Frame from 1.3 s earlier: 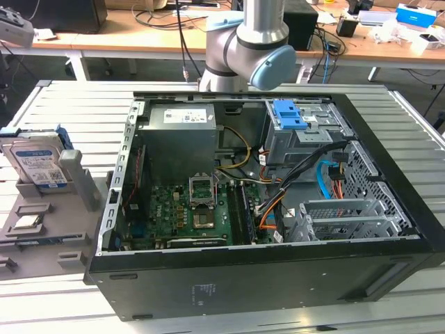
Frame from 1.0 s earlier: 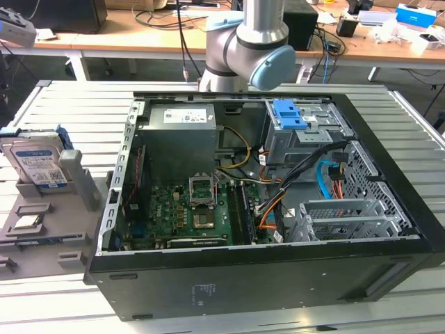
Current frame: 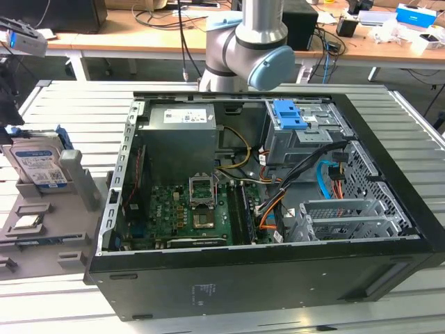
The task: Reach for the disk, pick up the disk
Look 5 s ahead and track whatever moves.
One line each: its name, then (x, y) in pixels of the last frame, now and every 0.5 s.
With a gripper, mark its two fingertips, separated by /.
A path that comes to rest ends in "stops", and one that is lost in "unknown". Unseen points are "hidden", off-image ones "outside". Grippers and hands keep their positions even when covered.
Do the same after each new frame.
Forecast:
black robot gripper: (6, 143)/(17, 125) (12, 150)/(22, 133) (16, 156)/(25, 138) (19, 160)/(27, 143) (19, 159)/(26, 144) (20, 159)/(26, 146) (21, 158)/(25, 147) (21, 158)/(25, 148) (21, 158)/(25, 147) (20, 156)/(24, 145) (18, 152)/(22, 142)

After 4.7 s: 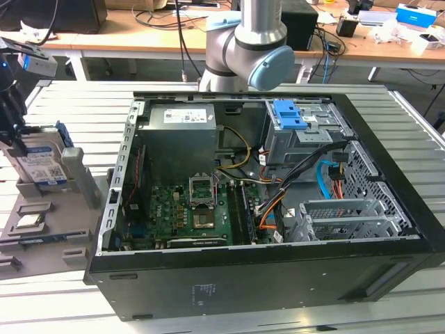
hard disk in blue caddy: (40, 157) (39, 153) (37, 149) (36, 144) (35, 141) (33, 138) (32, 135) (31, 131) (30, 127) (29, 123) (28, 119)
black robot gripper: (19, 155)/(24, 145) (16, 151)/(21, 140) (13, 146)/(18, 134) (10, 141)/(15, 129) (8, 137)/(13, 125) (6, 133)/(11, 122) (3, 129)/(8, 118) (2, 125)/(6, 113) (1, 121)/(4, 109) (0, 117)/(2, 104) outside

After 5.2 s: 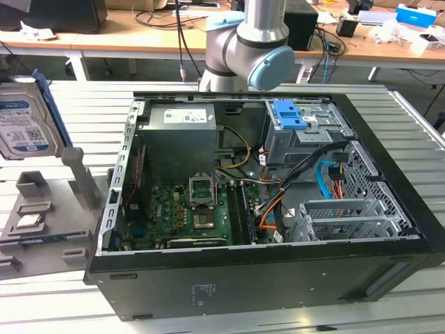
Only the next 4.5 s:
hard disk in blue caddy: (27, 118) (25, 112) (23, 105) (21, 99) (16, 85) (12, 72) (8, 61) (6, 56) (12, 55) (19, 54)

